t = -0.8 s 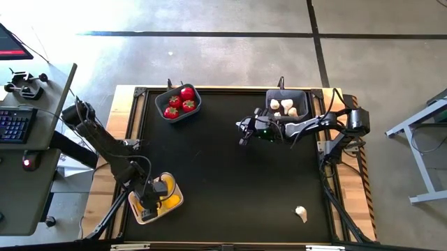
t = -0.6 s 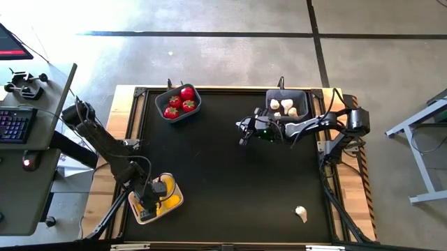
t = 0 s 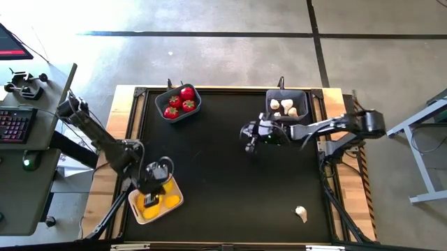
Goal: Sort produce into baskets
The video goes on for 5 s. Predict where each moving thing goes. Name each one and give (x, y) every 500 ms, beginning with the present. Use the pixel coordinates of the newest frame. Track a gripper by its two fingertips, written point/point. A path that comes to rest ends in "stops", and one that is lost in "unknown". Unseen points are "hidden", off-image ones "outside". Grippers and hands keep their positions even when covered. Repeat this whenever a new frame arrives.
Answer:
white garlic bulb: (301, 213) (301, 213) (301, 213) (301, 213) (301, 213) hidden hidden (277, 110) (279, 109) (280, 107) hidden
left gripper: (142, 198)/(163, 192) (162, 183)/(182, 172) (172, 169)/(200, 153) (176, 166)/(204, 149) (179, 162)/(206, 145) (179, 155)/(206, 137) (178, 148)/(203, 129) (176, 141)/(199, 121) stops
right gripper: (242, 132)/(242, 128) (265, 181)/(266, 171) (289, 211)/(286, 199) (299, 215)/(291, 204) (303, 214)/(295, 208) (301, 213)/(293, 208) (292, 184)/(286, 177) (281, 135)/(278, 126) (278, 114)/(276, 104) (279, 114)/(278, 102) (275, 119)/(271, 107)

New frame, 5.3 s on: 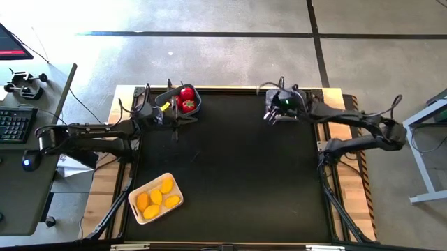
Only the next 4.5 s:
left gripper: (176, 142)/(198, 121) (173, 149)/(196, 126) (165, 154)/(186, 127) (160, 154)/(179, 127) stops
right gripper: (271, 125)/(264, 114) (277, 144)/(265, 121) (291, 157)/(274, 132) (296, 159)/(280, 133) (295, 156)/(281, 130) (294, 154)/(282, 127) stops

